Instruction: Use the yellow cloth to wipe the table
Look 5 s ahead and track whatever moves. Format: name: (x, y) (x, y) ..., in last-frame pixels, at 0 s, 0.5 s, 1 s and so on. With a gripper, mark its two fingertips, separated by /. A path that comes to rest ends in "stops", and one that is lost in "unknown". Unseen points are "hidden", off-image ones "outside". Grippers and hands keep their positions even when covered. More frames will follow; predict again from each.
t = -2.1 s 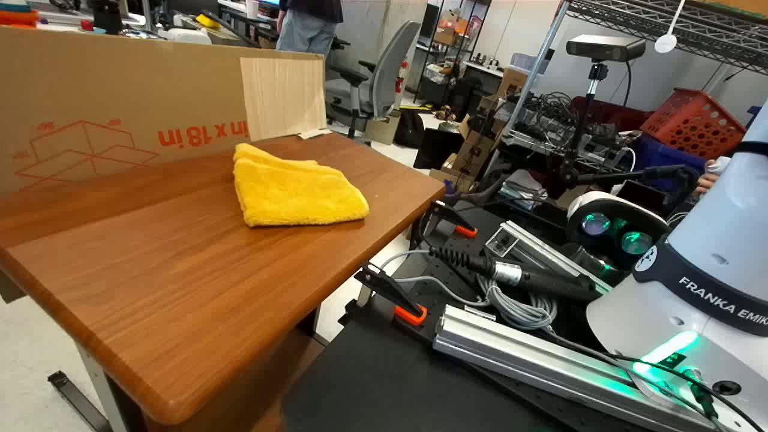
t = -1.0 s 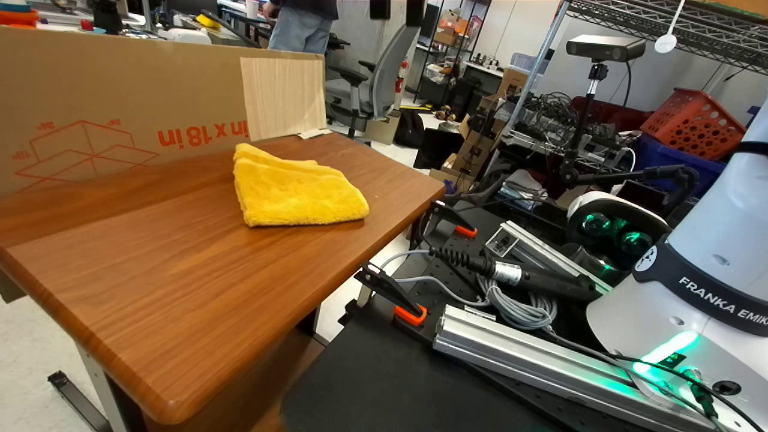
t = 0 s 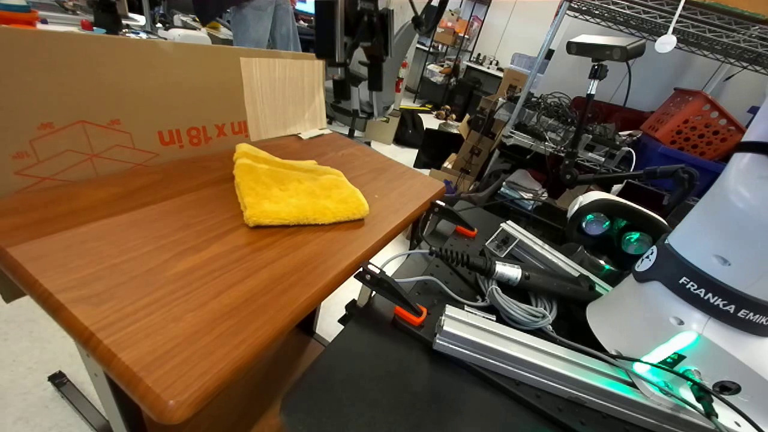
yellow cloth: (295, 191) (295, 191) (295, 191) (295, 191) (295, 191) (295, 191) (296, 194) (293, 208) (281, 241) (269, 247) (251, 214)
gripper: (374, 91)/(344, 100) (363, 159)/(338, 178) (360, 173)/(338, 197) (333, 164)/(306, 187) (328, 167)/(298, 189) (325, 174)/(294, 195) (324, 202)/(295, 228) (329, 208)/(308, 240) (318, 237)/(313, 286) (309, 231)/(302, 282) (295, 206)/(267, 243)

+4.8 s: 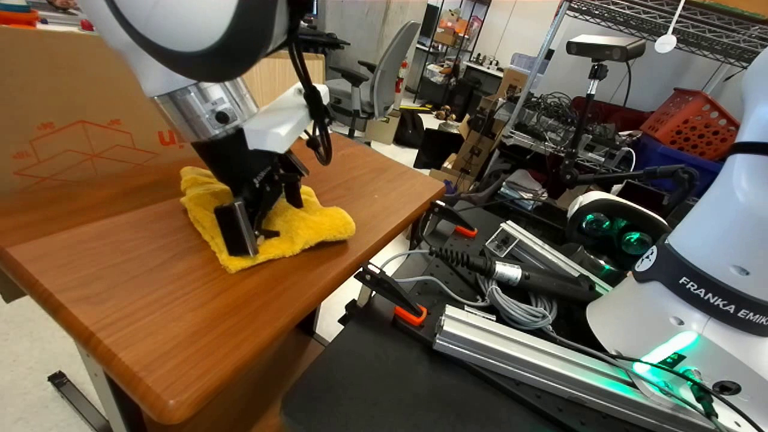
yellow cloth: (262, 221) (235, 205) (209, 194) (251, 167) (272, 160) (256, 150) (265, 147) (308, 154) (351, 161) (370, 174) (352, 195)
gripper: (303, 214)/(281, 255) (280, 202)/(244, 238) (258, 195)/(212, 227) (291, 176)/(252, 199) (305, 168)/(270, 188) (285, 161)/(245, 176) (297, 165)/(257, 178) (351, 173)/(313, 186) (392, 173)/(355, 181) (402, 183)/(367, 196) (380, 198)/(347, 223)

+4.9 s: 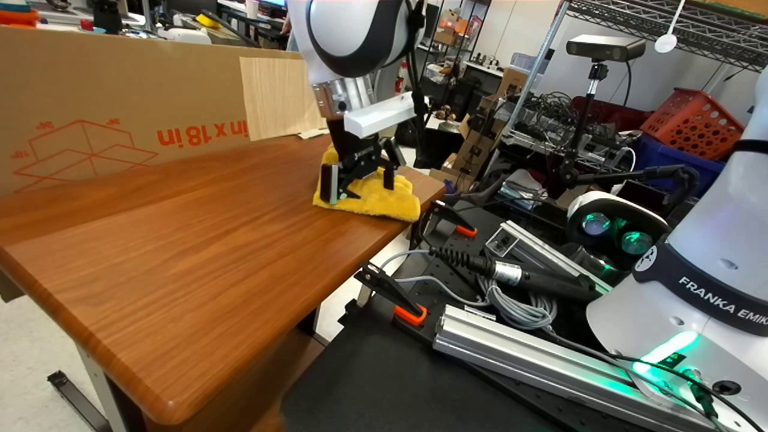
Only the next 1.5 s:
yellow cloth: (364, 188) (320, 213) (275, 235) (224, 240)
gripper: (390, 194)/(356, 215) (346, 205)/(320, 244) (292, 209)/(280, 266) (248, 208)/(234, 270)

